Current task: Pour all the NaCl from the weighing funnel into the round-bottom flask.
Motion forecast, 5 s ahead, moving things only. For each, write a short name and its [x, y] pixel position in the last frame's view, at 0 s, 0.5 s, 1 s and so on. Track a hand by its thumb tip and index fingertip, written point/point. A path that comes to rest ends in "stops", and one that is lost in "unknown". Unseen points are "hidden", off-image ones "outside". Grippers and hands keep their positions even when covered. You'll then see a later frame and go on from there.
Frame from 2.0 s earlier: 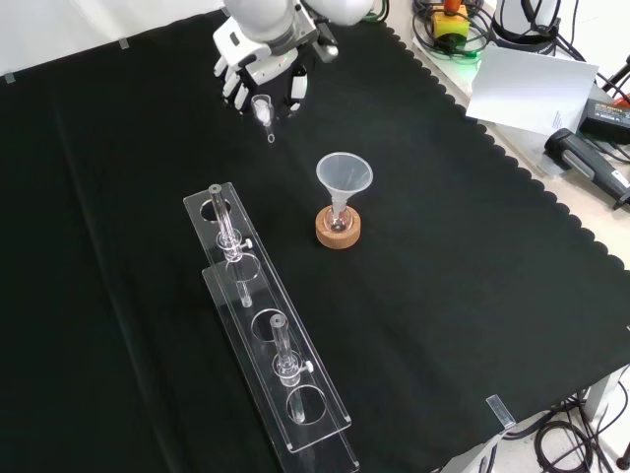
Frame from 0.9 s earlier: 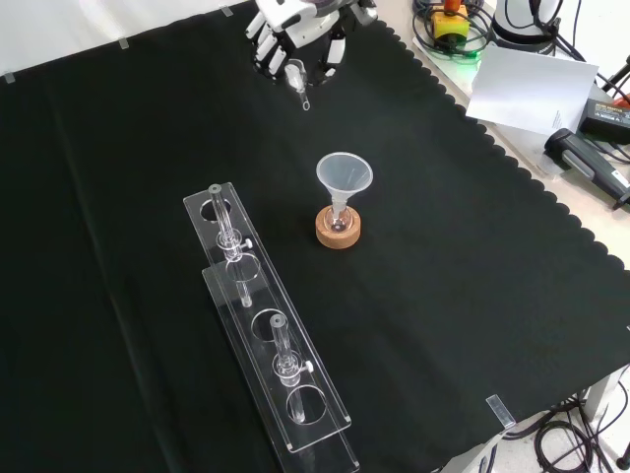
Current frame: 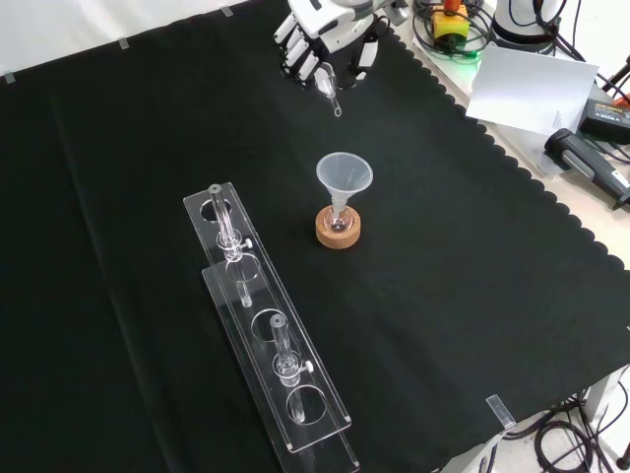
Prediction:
glass weighing funnel: [328, 85] [328, 97] [329, 109] [335, 114] [335, 104] [324, 98] [324, 110] [326, 117] [328, 121] [331, 124] [333, 126]
five-fingered robot hand: [343, 85]/[312, 84] [343, 97]/[312, 97] [343, 109]/[313, 110] [350, 113]/[319, 115] [351, 101]/[319, 104] [339, 97]/[308, 98] [339, 109]/[309, 110] [340, 116]/[311, 117] [343, 118]/[314, 121] [346, 120]/[317, 124] [347, 120]/[319, 126]

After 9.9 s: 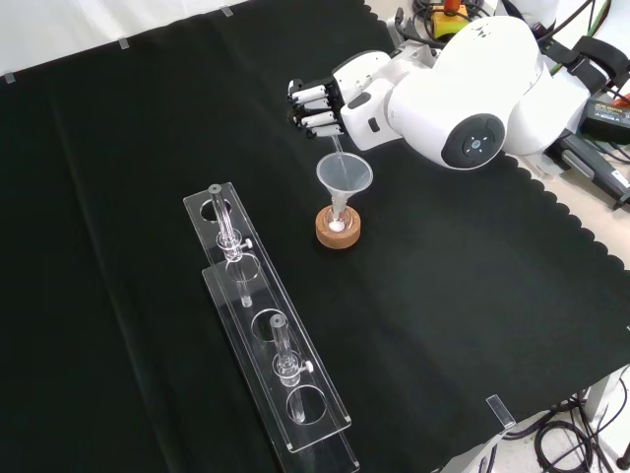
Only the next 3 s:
glass weighing funnel: [332, 123] [330, 122] [330, 121] [327, 118] [325, 116] [326, 112] [323, 108]
five-fingered robot hand: [345, 112]/[319, 127] [343, 111]/[317, 126] [343, 110]/[317, 125] [340, 109]/[314, 120] [339, 107]/[312, 115] [340, 105]/[311, 111] [338, 102]/[308, 107]

